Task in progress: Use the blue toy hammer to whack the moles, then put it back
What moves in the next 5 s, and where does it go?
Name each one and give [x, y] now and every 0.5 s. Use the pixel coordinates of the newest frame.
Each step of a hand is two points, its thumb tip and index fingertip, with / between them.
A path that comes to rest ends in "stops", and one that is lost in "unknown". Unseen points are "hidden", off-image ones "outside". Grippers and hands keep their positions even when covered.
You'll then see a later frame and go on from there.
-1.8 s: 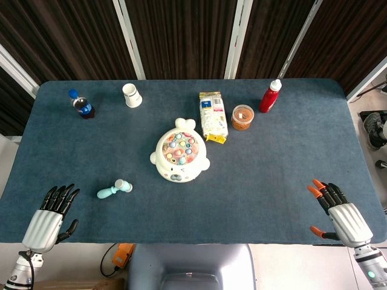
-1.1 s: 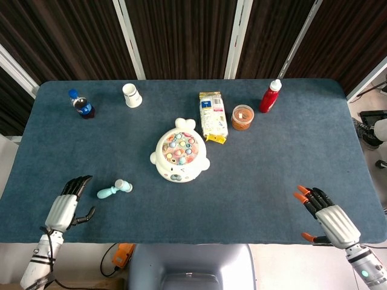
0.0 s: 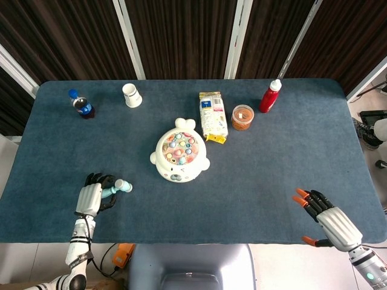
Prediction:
light blue toy hammer: [116, 188] [116, 187] [117, 185] [117, 187] [117, 189] [117, 189] [115, 186] [112, 179] [116, 167] [128, 153] [155, 150]
left robot hand: [115, 194]/[114, 177] [114, 192]/[113, 178] [116, 191]/[116, 179] [119, 192]/[118, 179] [120, 193]/[120, 179] [120, 192]/[119, 179] [117, 189]/[116, 177] [115, 182]/[112, 170] [119, 170]/[114, 158] [132, 157]/[125, 144] [158, 154]/[152, 140]
right robot hand: [302, 237]/[293, 197] [302, 237]/[293, 197] [303, 237]/[293, 196] [303, 237]/[294, 196] [304, 237]/[294, 196] [304, 237]/[294, 196] [304, 238]/[294, 197] [304, 238]/[294, 198] [304, 238]/[294, 198] [304, 239]/[294, 198] [310, 240]/[300, 197]

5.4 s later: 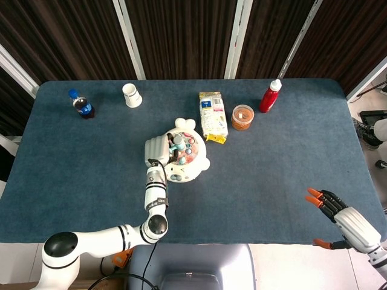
light blue toy hammer: [175, 147] [173, 149] [169, 145] [165, 142] [166, 143] [167, 143] [149, 156] [122, 174] [114, 180] stops
left robot hand: [177, 151]/[172, 137] [174, 154]/[170, 140] [170, 149]/[167, 136] [167, 146]/[163, 133] [167, 147]/[163, 134] [169, 147]/[166, 134] [152, 159]/[149, 146] [125, 177]/[124, 164] [116, 183]/[116, 170] [116, 183]/[119, 169] [115, 183]/[121, 165]
right robot hand: [314, 240]/[305, 197] [315, 240]/[307, 197] [316, 240]/[308, 197] [316, 240]/[309, 197] [317, 240]/[310, 196] [317, 240]/[310, 196] [312, 242]/[304, 199] [306, 243]/[295, 201] stops

